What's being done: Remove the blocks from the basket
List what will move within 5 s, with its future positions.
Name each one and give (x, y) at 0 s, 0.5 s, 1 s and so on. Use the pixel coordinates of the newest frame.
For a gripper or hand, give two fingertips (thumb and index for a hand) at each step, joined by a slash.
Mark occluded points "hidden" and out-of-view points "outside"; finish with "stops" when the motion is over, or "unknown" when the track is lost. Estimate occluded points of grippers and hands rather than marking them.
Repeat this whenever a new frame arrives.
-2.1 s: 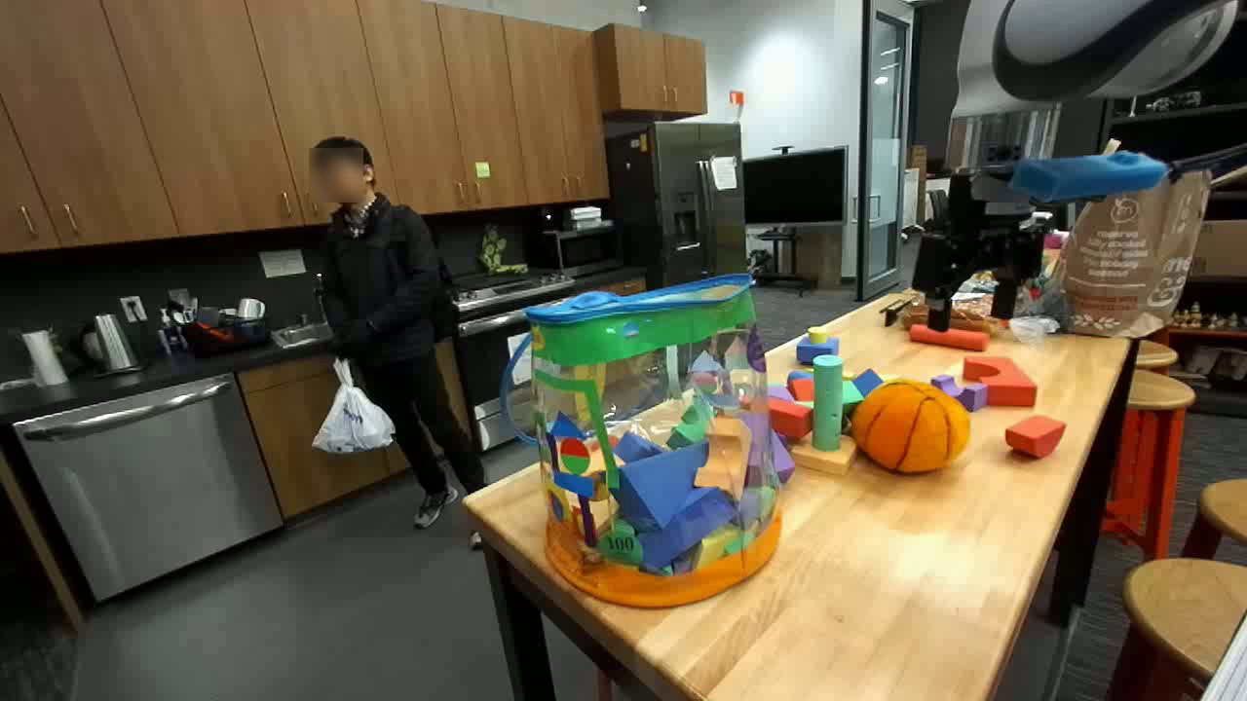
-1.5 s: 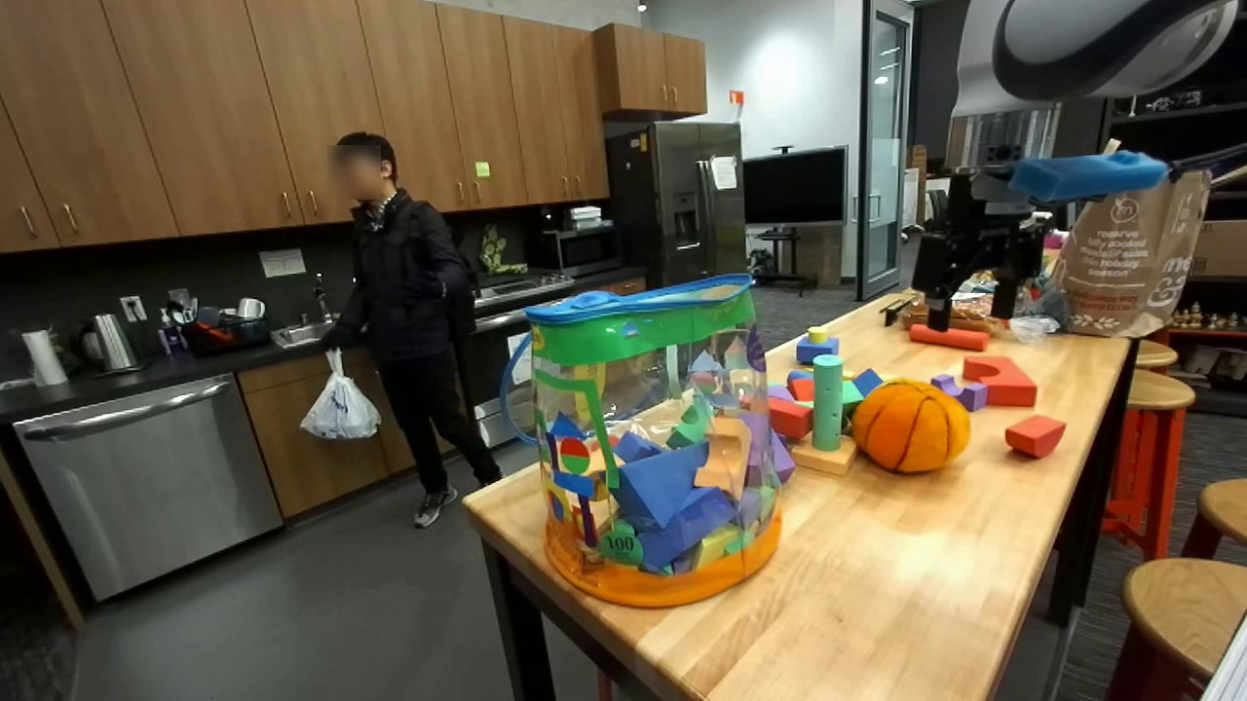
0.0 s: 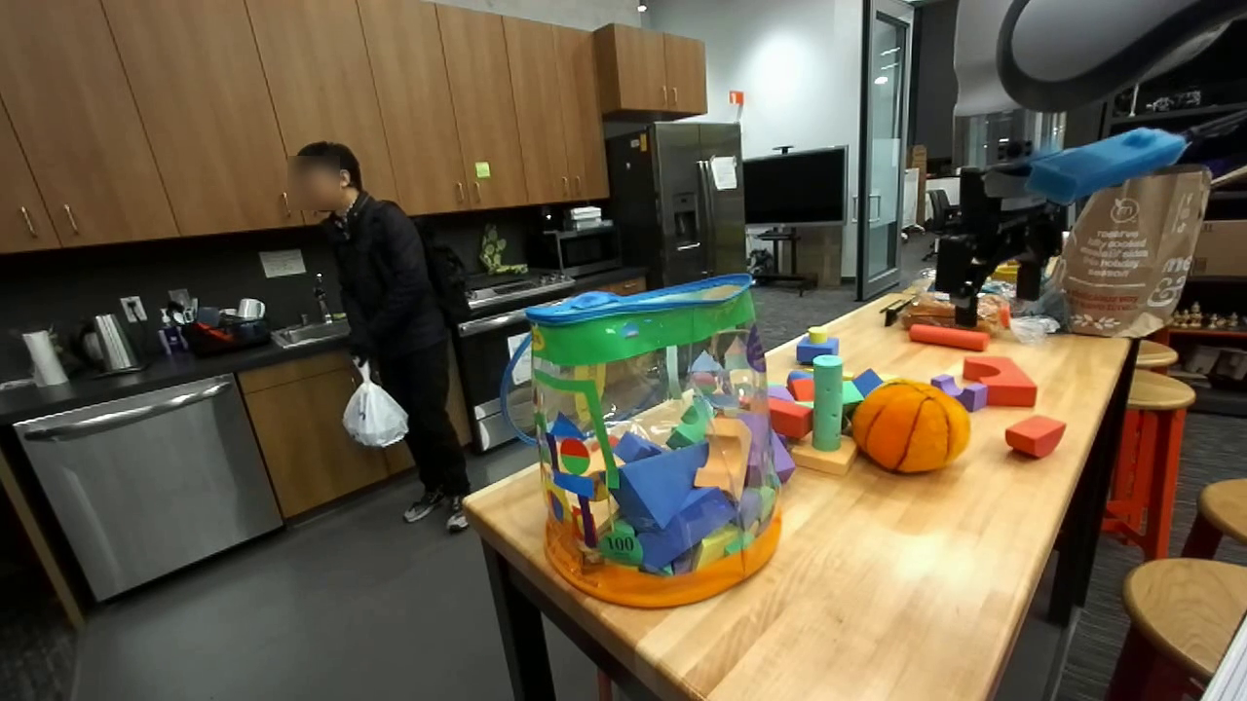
robot gripper: (966, 325)/(1027, 300) (936, 238)/(998, 205) (813, 201)/(881, 158) (709, 196)/(786, 149) (704, 195)/(780, 150) (691, 202)/(758, 157) (630, 218)/(691, 177) (607, 268)/(668, 232) (590, 323)/(653, 292) (637, 330)/(661, 305) (633, 370)/(672, 345)

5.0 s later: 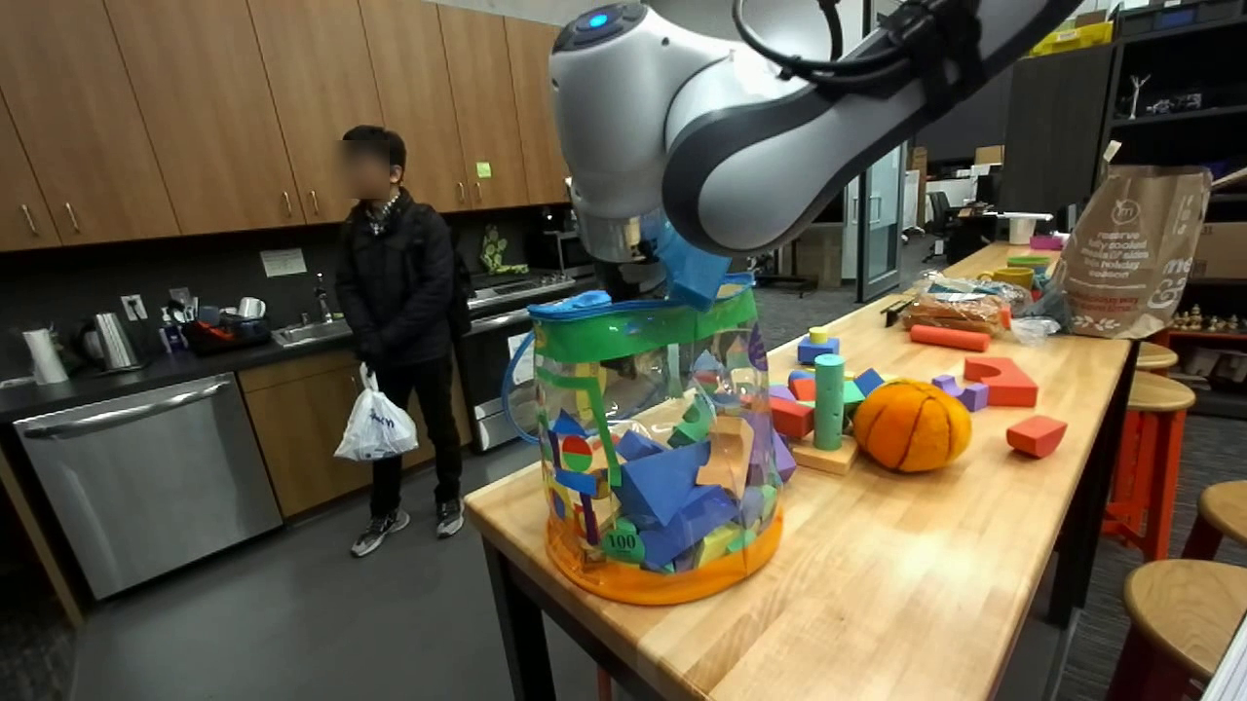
robot gripper: (633, 370)/(672, 345) (632, 396)/(673, 368) (630, 423)/(674, 392) (630, 443)/(676, 410) (637, 434)/(686, 403) (641, 423)/(692, 393) (635, 388)/(687, 357) (619, 334)/(676, 302) (592, 313)/(652, 282) (558, 301)/(616, 275) (561, 318)/(621, 293)
hand on the right: (372, 354)/(370, 364) (372, 354)/(370, 363) (372, 353)/(370, 363) (375, 344)/(372, 352) (384, 316)/(376, 322) (387, 308)/(379, 314) (394, 297)/(386, 303) (396, 293)/(388, 299) (393, 299)/(385, 304) (392, 305)/(384, 311) (390, 288)/(382, 291)

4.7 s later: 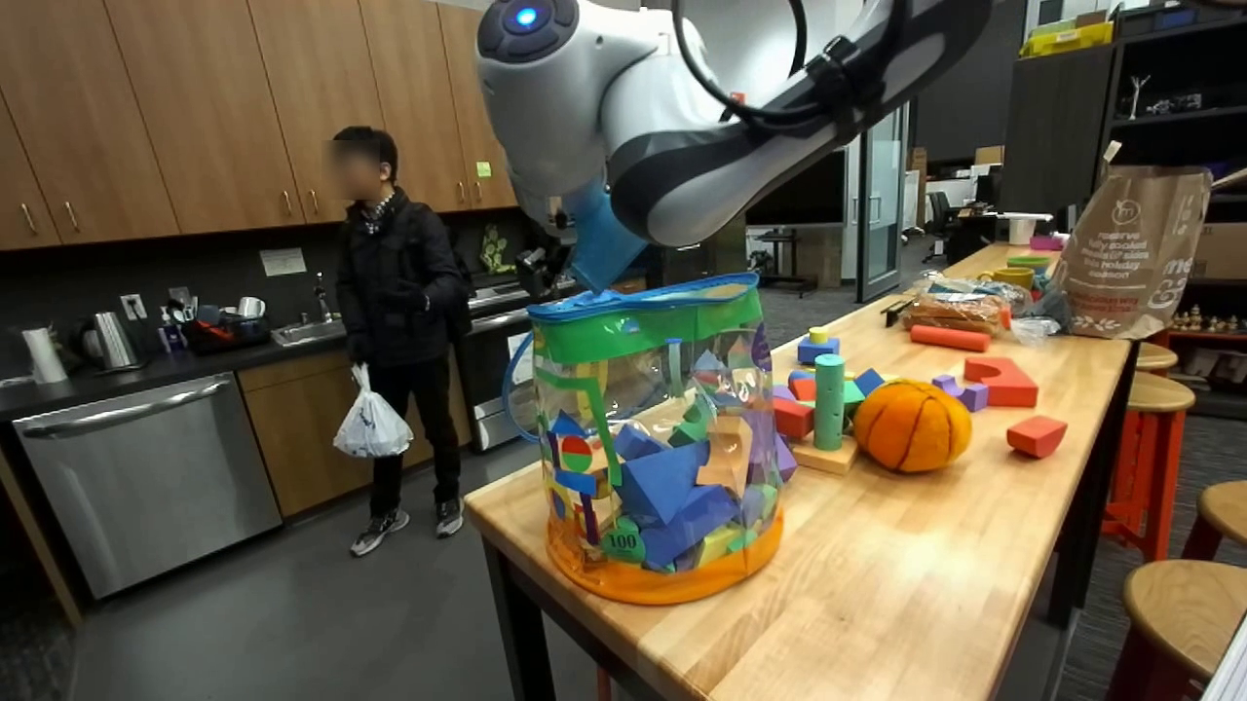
robot gripper: (540, 304)/(600, 280) (580, 331)/(639, 304) (602, 331)/(661, 306) (580, 320)/(622, 304) (606, 304)/(631, 306) (604, 321)/(629, 320) (598, 349)/(628, 340) (625, 402)/(651, 382) (640, 425)/(669, 402) (635, 437)/(675, 416) (629, 444)/(672, 426)
hand on the left: (361, 358)/(357, 364) (361, 358)/(357, 364) (361, 358)/(357, 364) (361, 358)/(357, 364) (361, 358)/(357, 364) (361, 358)/(357, 364) (361, 358)/(357, 364) (361, 358)/(357, 364) (361, 358)/(357, 364) (361, 358)/(357, 364) (339, 346)/(334, 352)
hand on the right: (394, 300)/(386, 306) (387, 277)/(378, 278) (384, 261)/(374, 257) (386, 261)/(376, 259) (388, 267)/(378, 267) (392, 278)/(382, 280) (394, 280)/(384, 282) (395, 284)/(385, 288) (397, 288)/(387, 292) (389, 272)/(379, 272) (369, 274)/(360, 274)

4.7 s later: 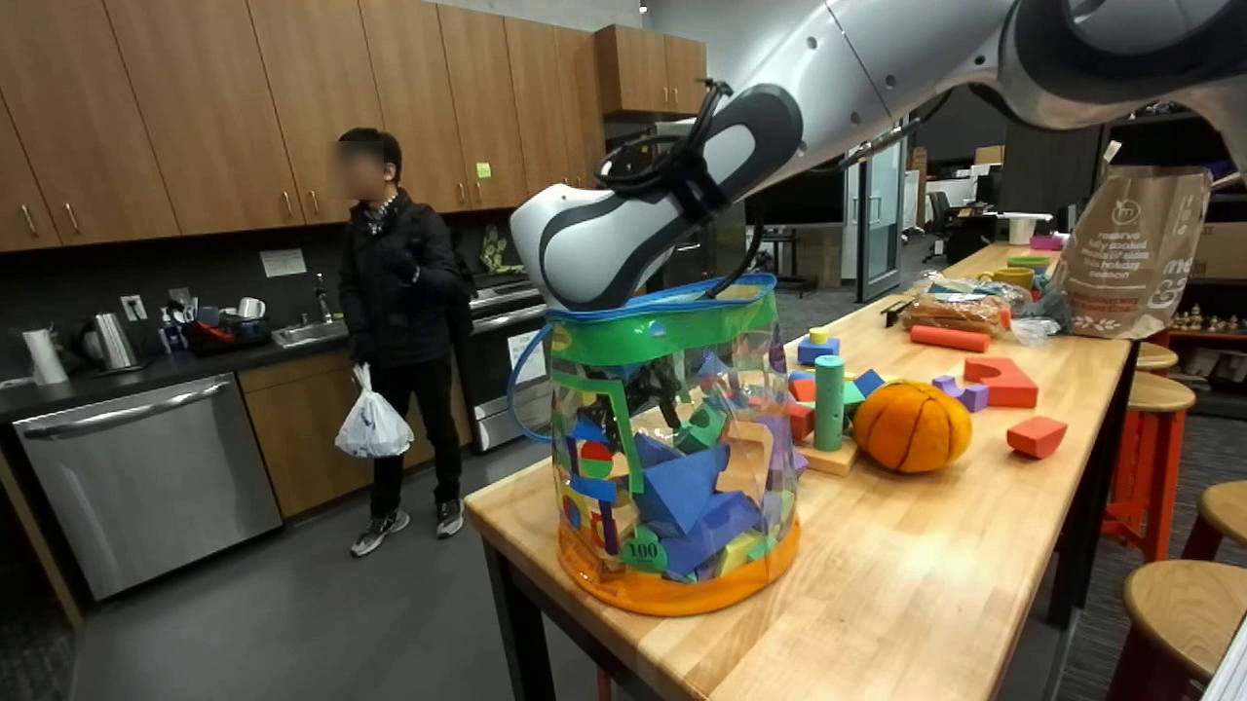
white plastic bag: (370, 421) (352, 417) (334, 413) (326, 415) (338, 428) stops
robot gripper: (629, 446)/(676, 426) (629, 443)/(669, 426) (628, 440)/(662, 425) (629, 434)/(659, 420) (635, 420)/(664, 408) (639, 414)/(668, 401) (639, 422)/(668, 406) (638, 425)/(669, 410) (632, 428)/(676, 412) (625, 435)/(688, 414) (637, 448)/(687, 426)
hand on the left: (361, 358)/(357, 364) (320, 336)/(313, 341) (280, 313)/(270, 317) (242, 285)/(229, 286) (207, 247)/(191, 237) (184, 222)/(167, 204) (188, 222)/(175, 203) (193, 223)/(179, 205) (207, 233)/(190, 229) (246, 214)/(234, 213) (246, 238)/(233, 240)
hand on the right: (382, 257)/(372, 255) (357, 288)/(349, 290) (332, 320)/(327, 325) (319, 345)/(316, 353) (330, 359)/(327, 367) (336, 369)/(334, 376) stops

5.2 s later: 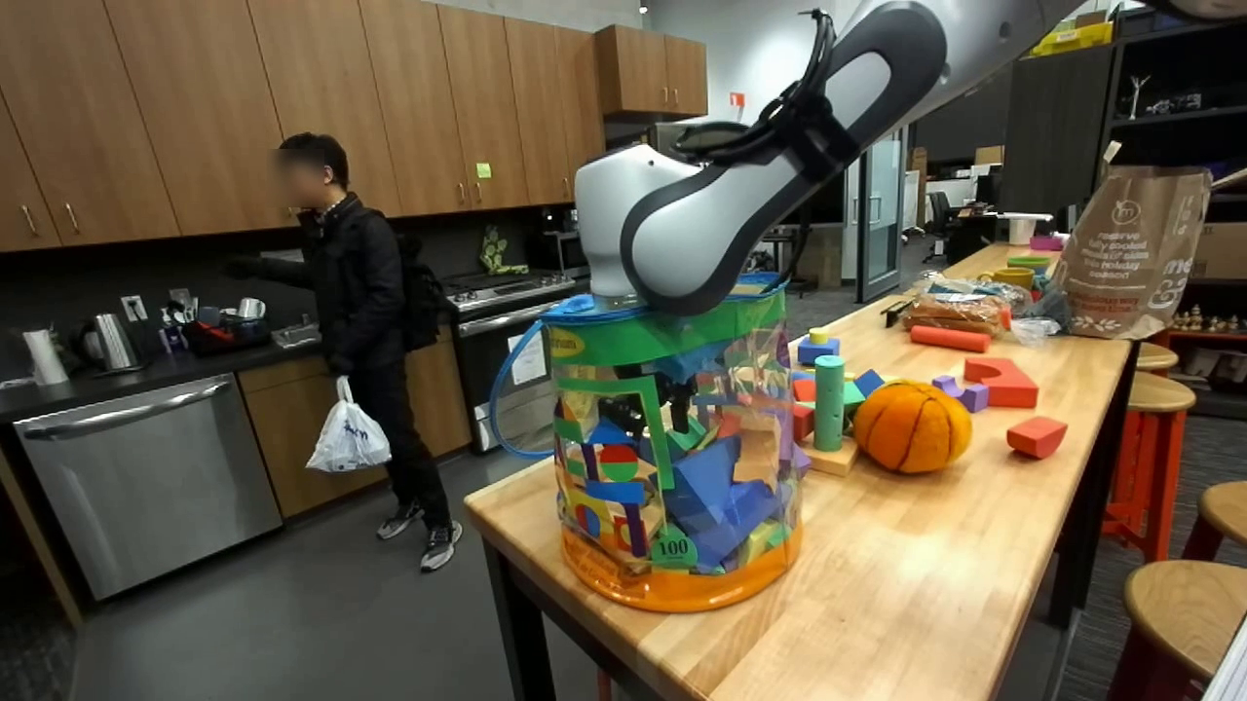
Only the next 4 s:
blue foam block: (666, 452) (666, 450) (665, 446) (671, 404) (680, 321) (696, 269) (724, 264) (764, 291) (805, 317)
robot gripper: (645, 454)/(684, 432) (653, 455)/(676, 438) (653, 451)/(676, 435) (659, 410)/(682, 397) (669, 327)/(692, 316) (683, 275)/(706, 265) (710, 270)/(733, 260) (752, 296)/(774, 286) (793, 323)/(814, 312)
hand on the left: (238, 261)/(222, 267) (242, 253)/(226, 258) (244, 220)/(229, 217) (215, 266)/(201, 271) (206, 262)/(192, 265) (210, 265)/(197, 267) (216, 295)/(203, 301) (231, 308)/(218, 315) (246, 321)/(234, 329)

